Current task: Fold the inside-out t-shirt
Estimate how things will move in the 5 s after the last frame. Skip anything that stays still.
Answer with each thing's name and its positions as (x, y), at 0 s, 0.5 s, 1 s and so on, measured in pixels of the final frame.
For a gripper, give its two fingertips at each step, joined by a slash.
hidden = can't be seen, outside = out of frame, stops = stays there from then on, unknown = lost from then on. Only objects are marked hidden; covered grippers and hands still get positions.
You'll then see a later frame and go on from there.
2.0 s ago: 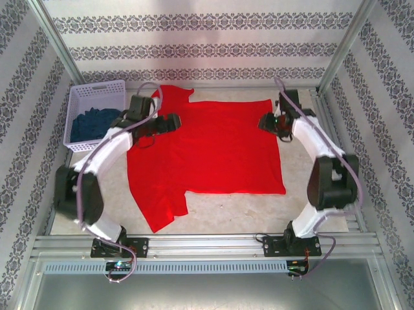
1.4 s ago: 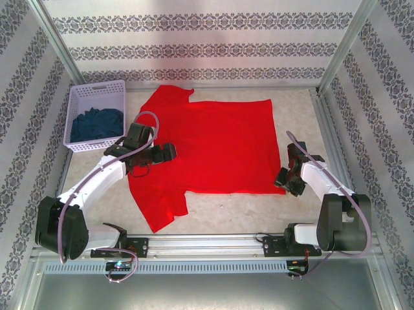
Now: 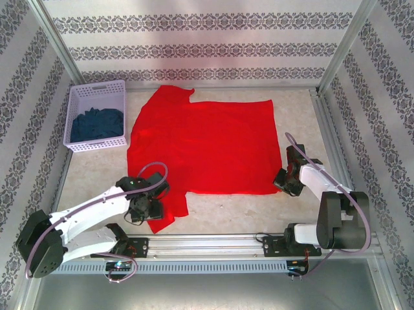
red t-shirt: (199, 150) (199, 150) (199, 150) (200, 148) (201, 143) (201, 137) (201, 134) stops
robot's left gripper: (143, 218)/(158, 216) (147, 229)/(158, 227) (153, 227)/(155, 227) (153, 206)/(153, 206) (148, 168)/(148, 168) (147, 138)/(147, 138) (145, 135)/(145, 135) (144, 132)/(144, 132) (144, 130)/(144, 130) (146, 130)/(147, 130) (147, 128)/(147, 128)
robot's right gripper: (281, 188)/(282, 188) (280, 187)/(281, 188) (280, 188)/(281, 188) (281, 186)/(282, 186) (279, 168)/(280, 168) (277, 156)/(278, 156) (278, 150)/(278, 150) (275, 147)/(276, 148) (276, 144)/(277, 145) (277, 130)/(283, 134) (261, 151)/(266, 154)

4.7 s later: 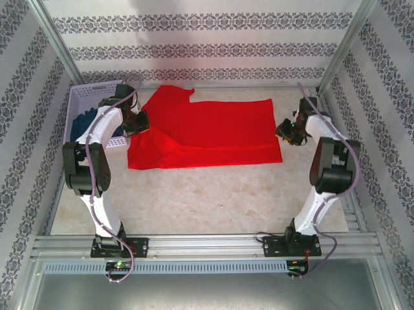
robot's left gripper: (147, 129)/(147, 129) (147, 128)/(147, 128) (147, 128)/(147, 128) (147, 128)/(147, 128) (147, 124)/(149, 123) (143, 143)/(154, 138) (160, 150)/(168, 147) (166, 142)/(166, 142) (171, 125)/(174, 123) (160, 127)/(168, 124) (149, 119)/(158, 117)
robot's right gripper: (277, 135)/(283, 139) (260, 153)/(264, 156) (261, 143)/(264, 144) (261, 131)/(265, 132) (263, 129)/(268, 132) (256, 142)/(262, 145) (256, 145)/(261, 147) (256, 145)/(261, 148) (255, 145)/(260, 148) (243, 145)/(250, 147) (187, 130)/(195, 130)

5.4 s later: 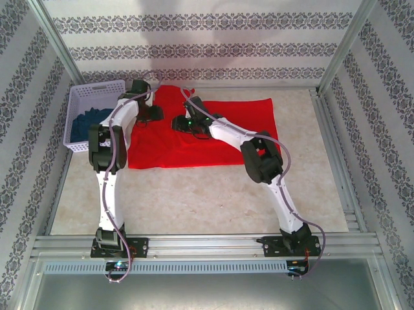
robot's left gripper: (151, 119)/(160, 118) (152, 120)/(159, 118) (155, 122)/(156, 121) (154, 121)/(154, 121) (154, 121)/(154, 121) (154, 121)/(155, 121) (155, 121)/(155, 121) (152, 118)/(153, 117) (148, 114)/(155, 112) (147, 129)/(154, 125) (148, 151)/(156, 146)
robot's right gripper: (175, 125)/(182, 127) (174, 127)/(178, 128) (179, 127)/(179, 127) (180, 126)/(186, 127) (172, 126)/(180, 126) (174, 131)/(182, 131) (178, 131)/(183, 131) (182, 127)/(187, 128) (185, 125)/(190, 125) (199, 125)/(205, 126) (256, 150)/(263, 152)

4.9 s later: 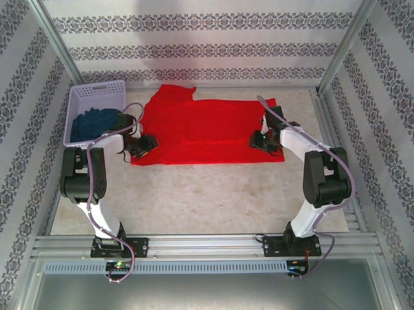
red t-shirt: (204, 130) (206, 132) (215, 156) stops
robot's left gripper: (149, 151)/(157, 146) (149, 156)/(157, 152) (153, 184)/(162, 180) (155, 113)/(167, 109) (163, 108)/(175, 106) (169, 108)/(177, 107) (173, 108)/(173, 108) (173, 108)/(173, 108) (173, 108)/(173, 108) (174, 106)/(174, 106) (171, 97)/(171, 97)
robot's right gripper: (250, 145)/(258, 147) (268, 158)/(273, 161) (280, 182)/(287, 186) (276, 128)/(288, 134) (272, 127)/(284, 133) (271, 126)/(282, 132) (273, 121)/(285, 128) (280, 120)/(292, 126) (282, 122)/(290, 125) (285, 122)/(287, 123) (285, 117)/(286, 118)

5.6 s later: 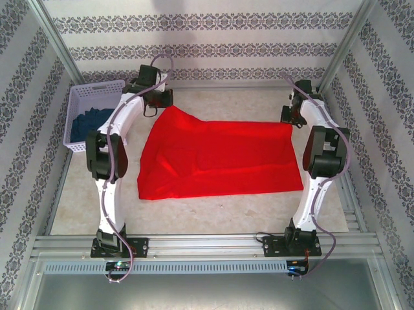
red t-shirt: (216, 157) (217, 163) (218, 166) stops
robot's left gripper: (171, 101)/(171, 101) (164, 118)/(164, 118) (164, 134)/(164, 134) (161, 133)/(161, 132) (163, 146)/(163, 146) (166, 161)/(166, 161) (166, 161)/(166, 161) (163, 173)/(166, 173) (163, 156)/(175, 155) (177, 143)/(188, 143) (184, 149)/(191, 149)
robot's right gripper: (289, 121)/(290, 121) (292, 129)/(293, 129) (291, 140)/(292, 141) (293, 139)/(294, 139) (294, 142)/(295, 142) (287, 147)/(296, 149) (236, 148)/(242, 148) (236, 160)/(241, 159) (207, 154)/(214, 152) (221, 152)/(228, 152) (222, 152)/(229, 151)

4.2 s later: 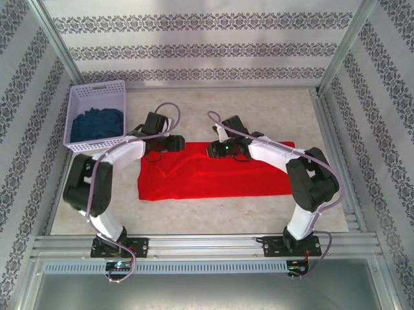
robot's left gripper: (170, 145)/(182, 145) (180, 146)/(190, 146) (187, 150)/(191, 150) (195, 171)/(199, 172) (152, 161)/(163, 158) (157, 166)/(159, 166) (165, 184)/(166, 184) (166, 183)/(167, 183) (166, 183)/(166, 183) (162, 183)/(168, 183) (157, 173)/(168, 172)
robot's right gripper: (210, 152)/(217, 150) (221, 152)/(228, 152) (222, 151)/(230, 151) (226, 154)/(233, 153) (204, 154)/(212, 152) (205, 154)/(213, 153) (190, 144)/(199, 144) (179, 156)/(185, 155) (184, 159)/(185, 159) (196, 174)/(197, 174) (190, 173)/(197, 170)

